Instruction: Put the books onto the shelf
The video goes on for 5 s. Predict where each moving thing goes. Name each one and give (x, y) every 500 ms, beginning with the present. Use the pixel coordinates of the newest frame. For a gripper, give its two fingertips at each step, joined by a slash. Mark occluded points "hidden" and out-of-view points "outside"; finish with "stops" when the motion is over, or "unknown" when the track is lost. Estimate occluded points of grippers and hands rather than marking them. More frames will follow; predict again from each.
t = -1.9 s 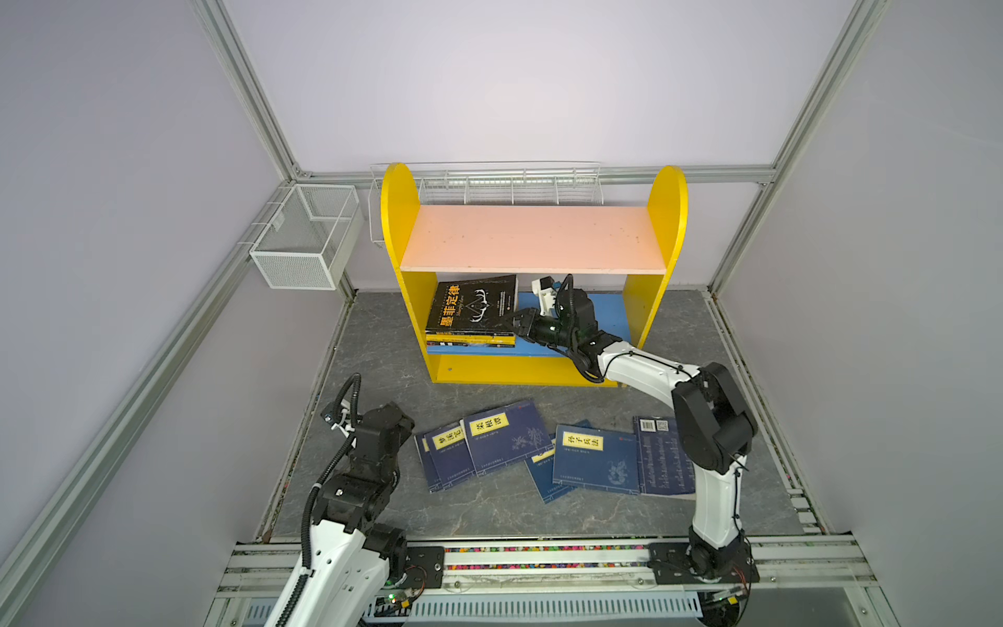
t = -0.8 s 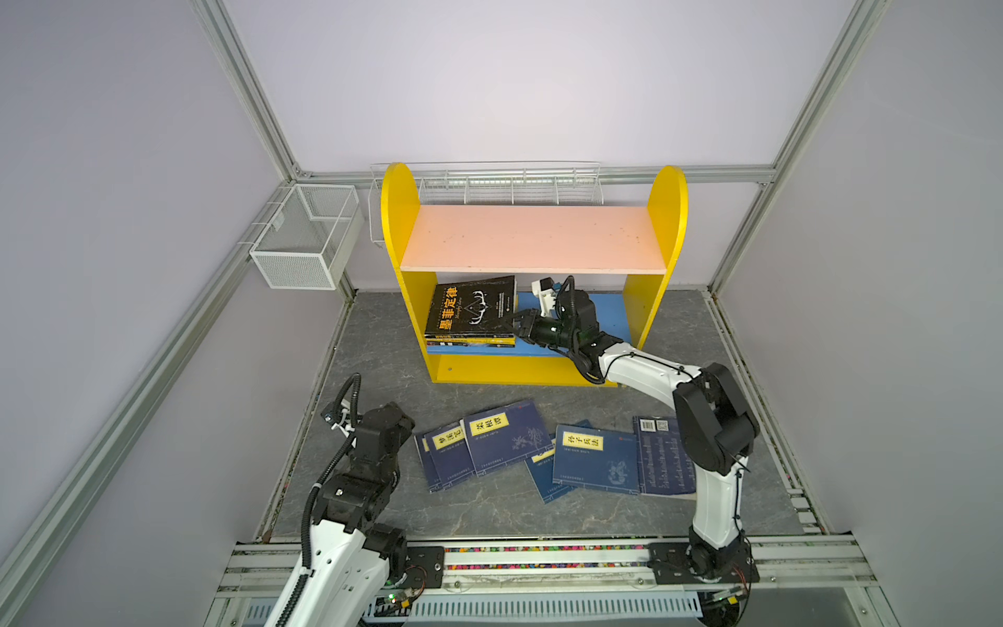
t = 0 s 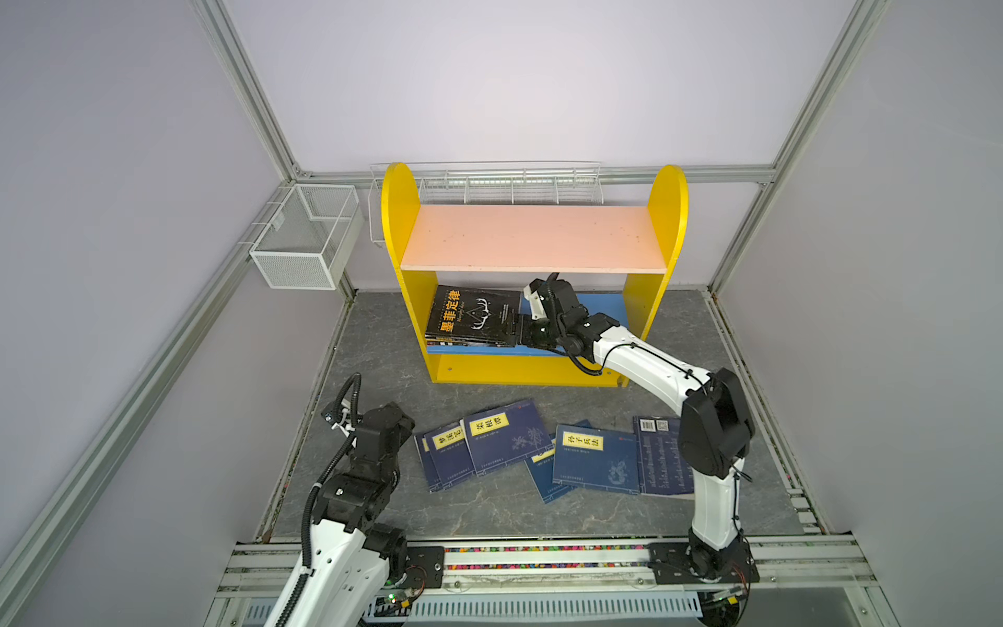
left gripper: (411, 426)/(404, 434) (411, 426)/(404, 434) (412, 426)/(406, 434) (412, 426)/(406, 434) (412, 426)/(406, 434) (413, 425)/(407, 433) (424, 424)/(416, 434) (456, 423)/(449, 436) (472, 423)/(467, 439) stops
right gripper: (516, 324)/(516, 340) (506, 339)/(514, 356) (500, 350)/(511, 367) (496, 347)/(507, 364) (494, 344)/(505, 361) (493, 342)/(505, 359) (507, 352)/(519, 369) (524, 388)/(538, 405) (529, 419)/(543, 435) (525, 427)/(538, 440) (525, 416)/(538, 427)

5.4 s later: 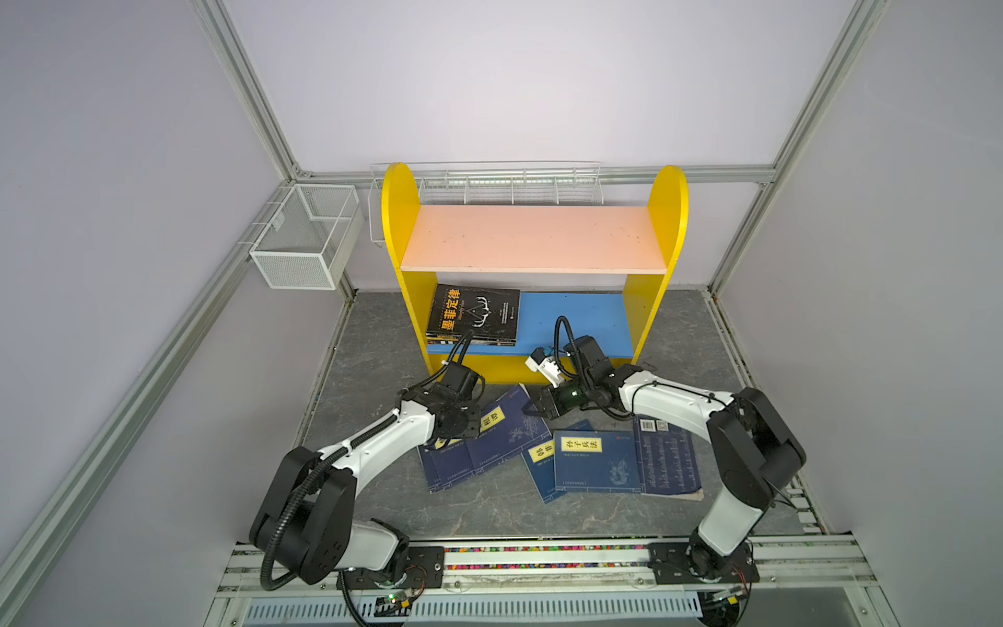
navy book with yellow label: (506, 426) (522, 384) (531, 356) (531, 350) (544, 342) (560, 324) (576, 319) (594, 317) (594, 323) stops
left gripper: (476, 423)/(472, 437) (485, 397)/(480, 412) (494, 381)/(488, 395) (501, 381)/(497, 390) (509, 366)/(506, 374) (533, 343)/(532, 349) (552, 336)/(550, 342) (569, 333)/(566, 339) (574, 335)/(572, 348) (578, 351)/(572, 369) (570, 401)/(561, 417)
right gripper: (525, 408)/(538, 417) (548, 369)/(554, 377) (561, 345)/(564, 351) (561, 340)/(564, 348) (568, 345)/(573, 354) (617, 343)/(624, 367) (634, 349)/(641, 378) (641, 359)/(648, 388) (642, 367)/(647, 396) (631, 392)/(637, 416) (620, 428)/(628, 446)

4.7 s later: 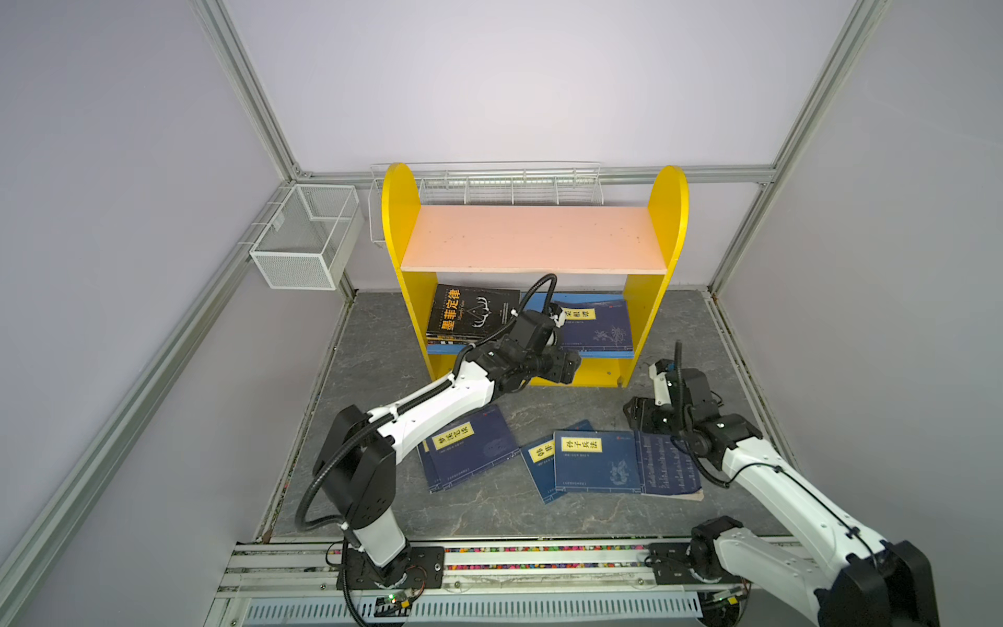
blue book with label and emblem: (597, 461) (597, 461) (593, 458) (586, 443) (580, 420) (576, 383) (578, 374) (579, 327) (593, 307) (597, 314) (593, 315)
left gripper: (580, 361)/(570, 379) (564, 428)/(555, 442) (556, 429)/(547, 442) (545, 410)/(537, 423) (540, 395)/(534, 408) (542, 389)/(541, 399) (544, 387)/(544, 393) (549, 344)/(548, 349) (566, 323)/(564, 328) stops
right gripper: (624, 406)/(632, 428) (617, 442)/(625, 458) (607, 435)/(615, 448) (604, 422)/(611, 432) (602, 400)/(608, 408) (602, 366)/(607, 374) (604, 356)/(610, 368) (634, 357)/(642, 380) (649, 364)/(657, 391) stops

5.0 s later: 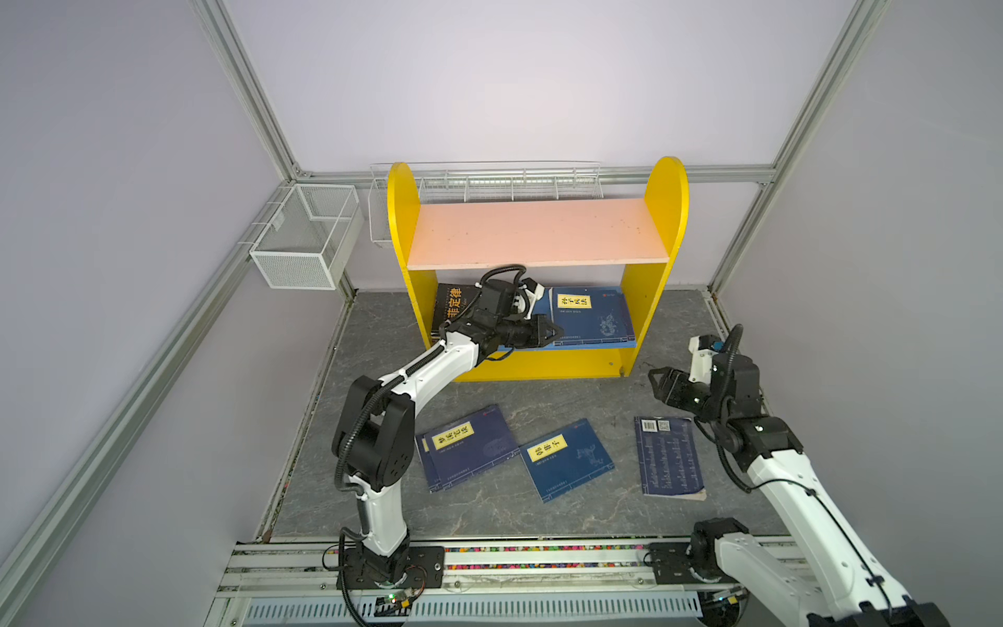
left gripper: (563, 329)/(561, 335) (563, 328)/(561, 337) (564, 326)/(561, 338) (551, 336)/(547, 351) (530, 352)/(527, 369) (510, 368)/(507, 387) (472, 390)/(466, 406) (465, 393)/(459, 409) (474, 399)/(466, 415) (526, 423)/(515, 438) (541, 438)/(530, 451)
right gripper: (649, 371)/(657, 397) (649, 371)/(657, 397) (649, 371)/(657, 397) (635, 366)/(642, 390) (614, 358)/(619, 379) (593, 349)/(597, 369) (582, 344)/(585, 363) (586, 338)/(589, 357) (592, 348)/(595, 367) (590, 412)/(596, 429) (587, 439)/(594, 455)

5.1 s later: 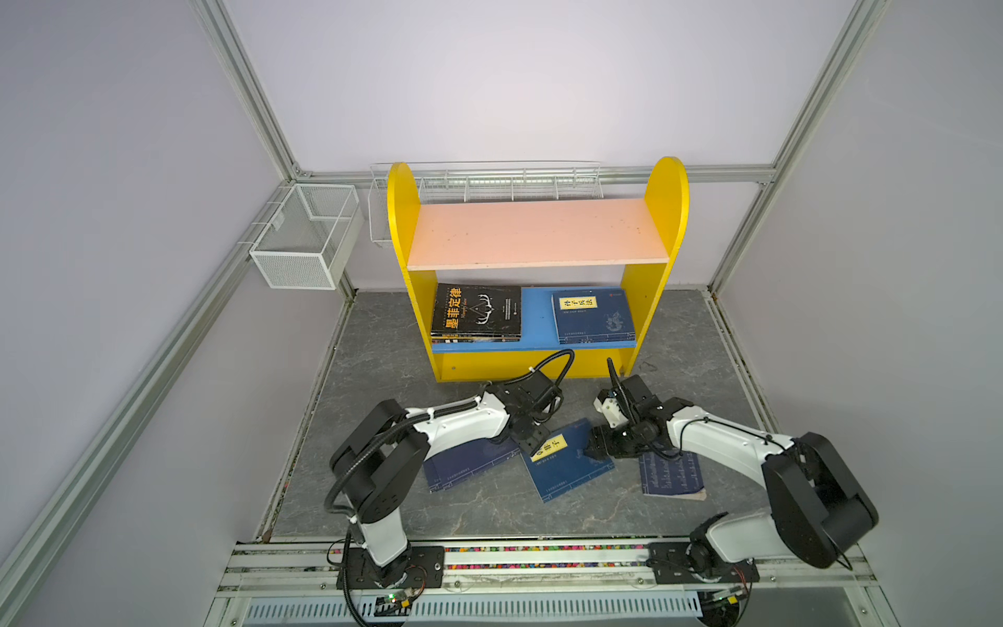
blue book with yellow label: (566, 459) (558, 458) (550, 450) (558, 437) (565, 424) (569, 417) (569, 417) (569, 417) (567, 415) (563, 407) (565, 393)
left gripper: (542, 440)/(531, 453) (545, 440)/(534, 453) (542, 435)/(530, 447) (543, 425)/(532, 438) (544, 416)/(534, 428) (544, 414)/(534, 426) (544, 420)/(534, 432) (545, 422)/(536, 434) (545, 421)/(536, 434) (540, 411)/(532, 424) (529, 386)/(528, 398)
right gripper: (586, 442)/(594, 458) (578, 442)/(586, 455) (577, 429)/(585, 439) (589, 418)/(595, 430) (600, 407)/(606, 420) (606, 404)/(612, 418) (605, 409)/(613, 423) (600, 407)/(608, 422) (592, 402)/(599, 414) (587, 396)/(592, 404) (588, 383)/(593, 391)

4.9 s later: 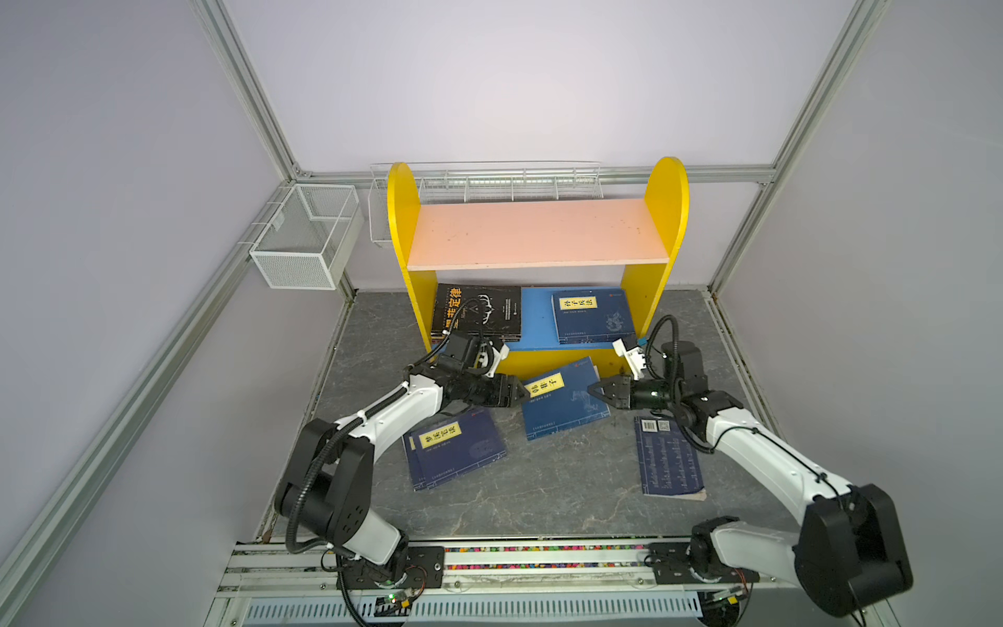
blue book with yellow label: (564, 398) (566, 380) (566, 361) (565, 349) (572, 339) (571, 329) (570, 321) (575, 315) (586, 308) (594, 306) (596, 309)
left gripper: (528, 387)/(527, 400) (532, 383)/(530, 394) (538, 374)/(534, 384) (538, 362)/(533, 375) (538, 357)/(534, 367) (538, 353)/(533, 361) (538, 346)/(533, 354) (543, 337)/(539, 345) (557, 326)/(553, 333) (566, 321)/(563, 327) (570, 321)/(567, 328)
right gripper: (588, 387)/(592, 395) (591, 371)/(595, 378) (596, 360)/(600, 367) (595, 355)/(599, 363) (599, 349)/(602, 356) (599, 341)/(603, 348) (599, 334)/(604, 342) (612, 337)/(617, 350) (646, 353)/(647, 374) (664, 364)/(662, 389) (662, 366)/(661, 390)

